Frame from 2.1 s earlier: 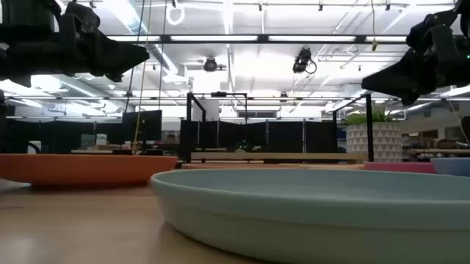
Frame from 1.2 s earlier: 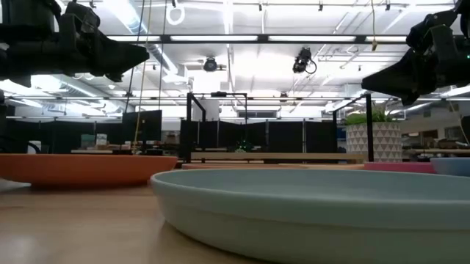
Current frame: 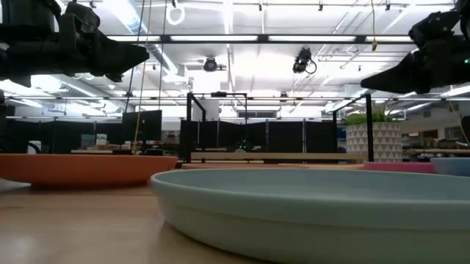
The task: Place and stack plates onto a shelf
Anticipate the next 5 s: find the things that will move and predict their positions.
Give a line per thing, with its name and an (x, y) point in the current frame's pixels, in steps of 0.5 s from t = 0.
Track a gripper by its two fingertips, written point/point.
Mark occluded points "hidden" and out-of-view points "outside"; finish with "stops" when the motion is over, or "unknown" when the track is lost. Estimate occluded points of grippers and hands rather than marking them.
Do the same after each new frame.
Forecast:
terracotta plate: (245, 171) (245, 171) (245, 171) (245, 171) (245, 171) (245, 171) (248, 170) (256, 162) (251, 132) (273, 113) (300, 133)
robot's left gripper: (149, 55)/(146, 51) (148, 49)/(145, 42) (148, 48)/(145, 41) (147, 47)/(143, 39) (143, 40)/(136, 30) (144, 42)/(139, 33) (144, 46)/(139, 37) (145, 48)/(139, 38) stops
robot's right gripper: (360, 84)/(359, 85) (360, 77)/(359, 78) (364, 65)/(361, 70) (352, 98)/(350, 101) (326, 117)/(322, 118) (311, 153)/(296, 148) (308, 178)/(295, 172) (303, 175)/(302, 175) (290, 124)/(289, 124) (302, 118)/(301, 118) (303, 129)/(303, 129)

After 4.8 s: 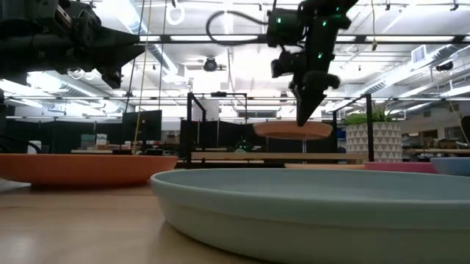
terracotta plate: (292, 130) (311, 138) (314, 143) (318, 148) stops
peach plate: (338, 171) (338, 171) (338, 171) (338, 171) (335, 171) (332, 171) (289, 161) (272, 118) (294, 120) (310, 125) (315, 140)
robot's right gripper: (299, 126)/(299, 125) (306, 133)/(306, 133) (315, 146)/(315, 145) (312, 136)/(311, 135) (305, 136)/(303, 136) (318, 172)/(317, 170) (301, 156)/(301, 156) (290, 108)/(290, 108) (305, 118)/(304, 118) (311, 124)/(311, 124) (311, 135)/(311, 134)

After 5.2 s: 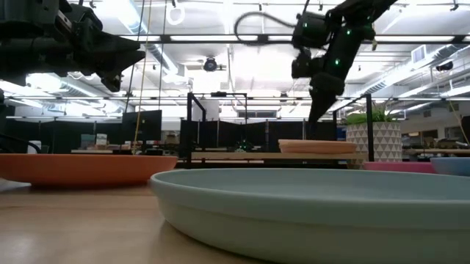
pale green plate: (334, 215) (334, 215) (334, 215) (334, 215) (334, 215) (334, 215) (332, 190) (326, 127) (314, 118) (290, 189) (285, 203)
robot's left gripper: (145, 54)/(140, 46) (145, 54)/(140, 45) (145, 54)/(140, 45) (145, 53)/(141, 45) (145, 53)/(141, 45) (135, 72)/(128, 63) (143, 70)/(138, 63) stops
robot's right gripper: (309, 125)/(309, 125) (310, 116)/(308, 117) (373, 155)/(370, 156) (323, 135)/(319, 135) (240, 131)/(235, 131) (258, 118)/(248, 122) (298, 158)/(290, 160) (301, 163)/(295, 167) (313, 172)/(307, 173) (373, 160)/(367, 157) (401, 154)/(393, 153)

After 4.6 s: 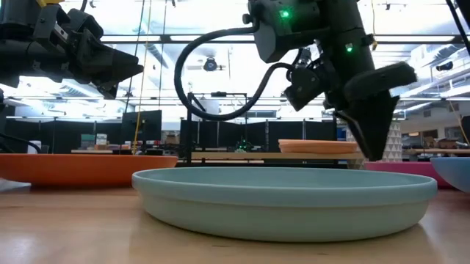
pink plate: (420, 175) (420, 175) (420, 175) (420, 175) (420, 175) (420, 175) (346, 152) (276, 109) (247, 115) (240, 133) (239, 144)
robot's left gripper: (143, 69)/(138, 61) (143, 69)/(138, 62) (136, 43)/(127, 36) (132, 48)/(122, 44) (131, 56)/(121, 53) (131, 55)/(121, 51) stops
robot's right gripper: (381, 158)/(374, 156) (405, 153)/(397, 152) (394, 157)/(398, 151) (385, 163)/(391, 159) (412, 162)/(418, 156) (432, 182)/(434, 177) (357, 153)/(357, 152) (278, 95)/(278, 94) (260, 116)/(260, 115) (248, 132)/(248, 131) (256, 135)/(254, 134)

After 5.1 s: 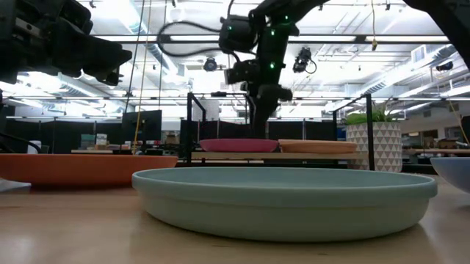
blue plate: (461, 174) (461, 174) (460, 174) (459, 174) (456, 171) (428, 154) (326, 126) (252, 111) (244, 115) (243, 134) (242, 139)
robot's left gripper: (131, 54)/(122, 48) (131, 60)/(121, 53) (131, 62)/(121, 56) (130, 64)/(120, 57) (130, 65)/(120, 59) (130, 65)/(120, 59) (129, 69)/(120, 62) (130, 68)/(120, 60) (135, 69)/(127, 62) stops
robot's right gripper: (255, 131)/(253, 130) (243, 116)/(239, 119) (365, 107)/(350, 113) outside/(452, 156) (467, 176)/(463, 176) (423, 138)/(423, 138) (300, 111)/(300, 111) (275, 105)/(275, 105) (269, 115)/(270, 115) (264, 122)/(266, 124) (249, 107)/(250, 109)

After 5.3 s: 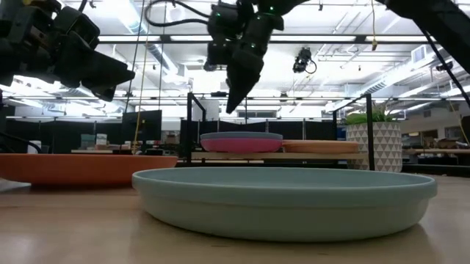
robot's left gripper: (134, 74)/(127, 67) (134, 75)/(127, 68) (135, 74)/(127, 67) (134, 78)/(127, 70) (130, 92)/(123, 85) (131, 89)/(124, 83) (131, 89)/(124, 83) (129, 84)/(121, 77) (127, 86)/(118, 76) (128, 78)/(117, 65) (125, 117)/(114, 98)
robot's right gripper: (229, 111)/(229, 112) (245, 141)/(244, 140) (249, 147)/(248, 145) (244, 144)/(243, 141) (254, 141)/(253, 139) (327, 148)/(325, 146) (327, 147)/(326, 145) (290, 137)/(290, 135) (262, 110)/(262, 110) (269, 115)/(269, 114) (270, 111)/(271, 110)

